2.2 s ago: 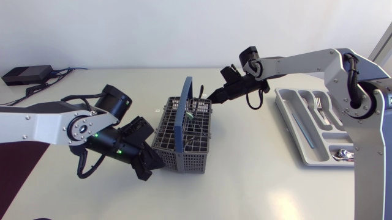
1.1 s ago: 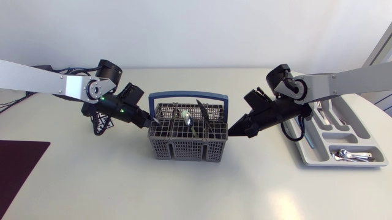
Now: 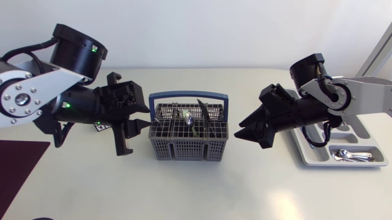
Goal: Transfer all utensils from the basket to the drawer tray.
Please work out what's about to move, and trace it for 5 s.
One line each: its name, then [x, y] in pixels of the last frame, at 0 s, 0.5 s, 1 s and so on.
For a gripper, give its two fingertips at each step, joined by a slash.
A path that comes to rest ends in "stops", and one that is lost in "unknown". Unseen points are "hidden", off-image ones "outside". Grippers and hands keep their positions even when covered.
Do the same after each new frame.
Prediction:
metal spoon: [164, 130] hidden hidden hidden hidden hidden hidden [159, 115] [163, 104] [209, 106] [224, 110]
robot's left gripper: [149, 111]/[152, 124] [157, 111]/[152, 125] [163, 116]/[157, 126] [162, 113]/[156, 123] [162, 113]/[156, 123] [163, 112]/[157, 122] [160, 107]/[154, 117] [154, 96]/[148, 109] [151, 88]/[151, 89] [192, 89]/[192, 89] [208, 95]/[208, 95]
robot's right gripper: [234, 137]/[240, 127] [235, 143]/[241, 131] [236, 144]/[241, 132] [237, 146]/[242, 134] [237, 147]/[243, 134] [238, 150]/[243, 137] [238, 149]/[243, 136] [241, 153]/[246, 137] [250, 155]/[256, 137] [256, 142]/[268, 121] [221, 130]/[233, 109]

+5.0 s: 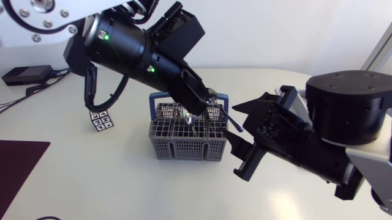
metal spoon: [224, 110] [225, 111] [225, 113] [248, 119] [303, 131] [333, 146] [345, 152] [354, 156] stops
robot's left gripper: [208, 95]/[208, 95] [210, 96]/[210, 96] [211, 97]/[211, 97] [205, 41]/[205, 41] [184, 91]/[184, 91] [187, 106]/[187, 106] [198, 117]/[198, 117] [205, 120]/[205, 120] [213, 124]/[213, 124] [217, 120]/[217, 120] [219, 118]/[219, 118]
robot's right gripper: [221, 130]/[233, 109] [216, 113]/[223, 102] [219, 108]/[220, 107] [229, 117]/[229, 117] [290, 135]/[290, 135] [339, 149]/[339, 148] [352, 160]/[351, 157] [347, 173]/[344, 154] [333, 182]/[330, 157] [329, 184]/[326, 158] [328, 184]/[325, 158]

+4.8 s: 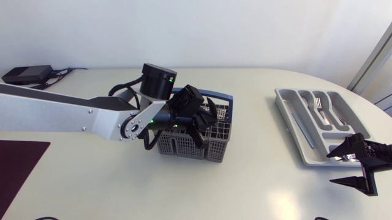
metal table knife: [213, 122] [215, 115] [217, 103] [219, 88] [222, 86] [224, 87] [230, 88] [247, 90] [263, 92] [342, 79] [368, 83]
robot's left gripper: [218, 119]/[218, 119] [219, 112]/[219, 112] [220, 98]/[220, 98] [222, 82]/[223, 82] [224, 82]/[224, 82] [229, 85]/[229, 85] [230, 85]/[230, 85] [228, 75]/[228, 75] [196, 28]/[197, 28] [188, 66]/[188, 66] [182, 84]/[196, 98]
robot's right gripper: [329, 184]/[325, 158] [328, 185]/[324, 159] [326, 184]/[322, 157] [311, 174]/[308, 146] [260, 153]/[260, 126] [222, 123]/[227, 100] [215, 120]/[215, 115] [216, 120]/[216, 120] [251, 120]/[251, 120] [331, 98]/[331, 98] [363, 100]/[363, 100]

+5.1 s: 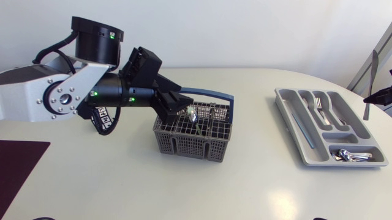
metal table knife: [371, 85] [356, 103] [343, 116] [339, 115] [339, 115] hidden hidden hidden hidden hidden hidden
robot's left gripper: [182, 87]/[195, 101] [181, 91]/[193, 106] [180, 94]/[193, 109] [184, 102]/[196, 117] [188, 110]/[200, 121] [182, 107]/[195, 115] [186, 110]/[198, 116] [190, 115]/[202, 121] [194, 115]/[206, 122] [195, 118]/[207, 125] [197, 114]/[210, 123]
robot's right gripper: [363, 102]/[363, 102] [349, 118]/[350, 118] [344, 119]/[352, 118] [329, 110]/[341, 106] [294, 127]/[305, 119] [285, 130]/[296, 121] [285, 130]/[297, 121] [285, 129]/[297, 121] [285, 129]/[297, 120] [284, 131]/[296, 122] [283, 133]/[295, 123]

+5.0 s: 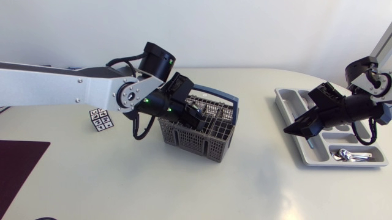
metal spoon: [199, 121] [192, 112] [188, 99] [192, 93] [209, 107] [217, 120] [219, 128] [262, 129] [328, 138] [344, 145] [349, 150]
robot's left gripper: [197, 114]/[210, 123] [189, 106]/[201, 112] [185, 91]/[197, 95] [185, 70]/[196, 74] [218, 106]/[219, 107] [223, 112]/[223, 112] [222, 107]/[225, 113] [180, 61]/[187, 64] [176, 91]/[184, 95] [177, 102]/[185, 106] [176, 104]/[184, 108]
robot's right gripper: [283, 133]/[295, 123] [279, 131]/[290, 120] [269, 132]/[279, 117] [253, 132]/[262, 111] [226, 144]/[230, 117] [211, 132]/[213, 121] [212, 134]/[212, 134] [256, 138]/[256, 138] [326, 143]/[326, 143] [354, 148]/[354, 148] [357, 159]/[358, 156]

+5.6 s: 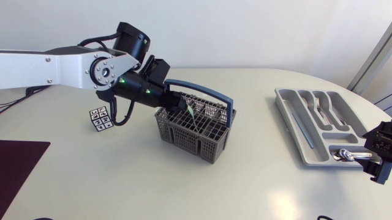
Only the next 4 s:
mint green plastic utensil: [194, 119] [194, 119] [193, 119] [193, 119] [192, 116] [189, 108] [187, 101] [188, 99] [199, 114]
robot's left gripper: [180, 104]/[188, 107] [186, 111]/[194, 112] [183, 105]/[192, 105] [187, 104]/[191, 104] [193, 105]/[194, 105] [190, 90]/[190, 90] [187, 84]/[187, 84] [186, 71]/[186, 71] [205, 105]/[205, 105]
robot's right gripper: [353, 162]/[363, 138] [342, 161]/[352, 137] [342, 162]/[351, 138] [341, 163]/[351, 139] [337, 163]/[346, 139] [322, 160]/[330, 135] [314, 162]/[321, 137] [300, 162]/[308, 136] [268, 157]/[274, 126]

